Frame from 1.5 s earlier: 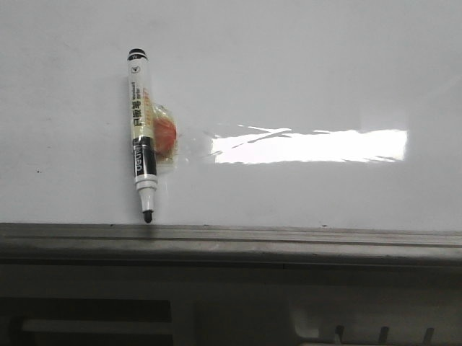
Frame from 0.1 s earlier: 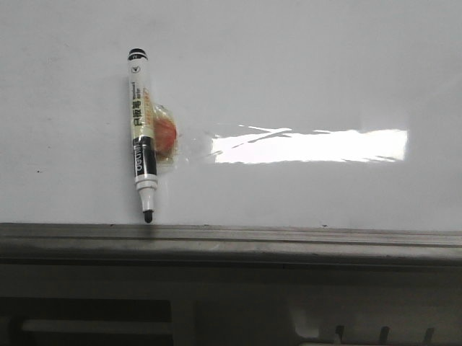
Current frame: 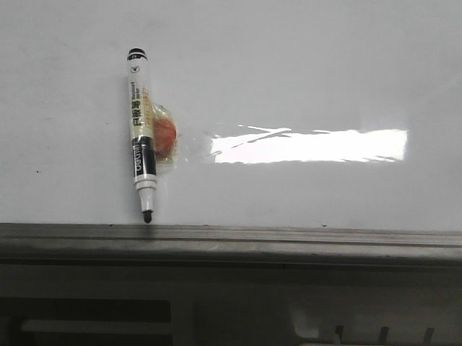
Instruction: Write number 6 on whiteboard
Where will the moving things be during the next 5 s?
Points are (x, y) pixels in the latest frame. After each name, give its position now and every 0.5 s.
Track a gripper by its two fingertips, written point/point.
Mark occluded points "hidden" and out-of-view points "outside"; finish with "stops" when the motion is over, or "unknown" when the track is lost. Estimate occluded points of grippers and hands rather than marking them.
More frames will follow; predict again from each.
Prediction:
whiteboard marker with red magnet: (146, 132) (146, 132) (146, 132) (146, 132) (146, 132) (181, 131) (248, 133) (245, 144) (249, 137) (266, 105) (282, 73)
left gripper: outside outside outside (77, 95)/(36, 122) (163, 158)/(117, 177) (165, 195)/(139, 178) (178, 247)/(167, 177) (176, 254)/(167, 180) (176, 254)/(167, 180) outside outside
right gripper: outside outside outside outside outside outside outside (283, 151)/(344, 74) (175, 143)/(261, 98) (216, 97)/(280, 69) (257, 52)/(299, 40)

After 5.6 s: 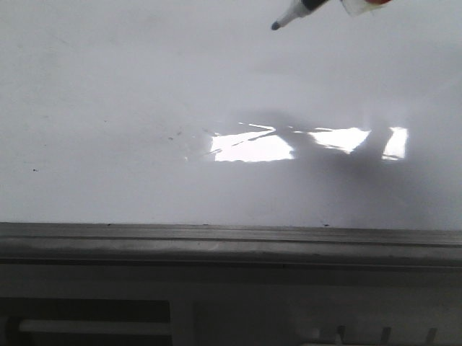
whiteboard marker with red magnet: hidden (343, 18) (334, 108) (358, 119) (350, 99) (325, 92) (345, 29) (339, 103) (309, 146) (292, 152) (243, 121)
left gripper: outside outside outside outside outside outside outside outside (204, 293)/(191, 190) (259, 309)/(223, 194) (231, 244)/(192, 169)
right gripper: outside (338, 4)/(354, 0) (315, 94)/(336, 86) (343, 104)/(363, 97) (335, 82)/(355, 76) (308, 76)/(329, 70) (338, 7)/(359, 1) (321, 67)/(356, 50) (268, 118)/(318, 101) (245, 125)/(305, 107) outside

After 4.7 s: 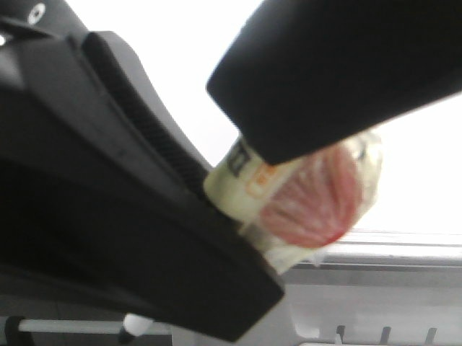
whiteboard marker with red magnet: (289, 153) (204, 93) (152, 76) (154, 85) (167, 80) (172, 87) (177, 94) (179, 98) stops
left gripper: (258, 311)/(220, 196) (207, 186)/(167, 146) (170, 129)/(130, 130) (170, 135)/(131, 136) (183, 119)/(137, 124) (184, 100)/(120, 112) (184, 80)/(104, 99) (185, 69)/(95, 92) outside outside outside

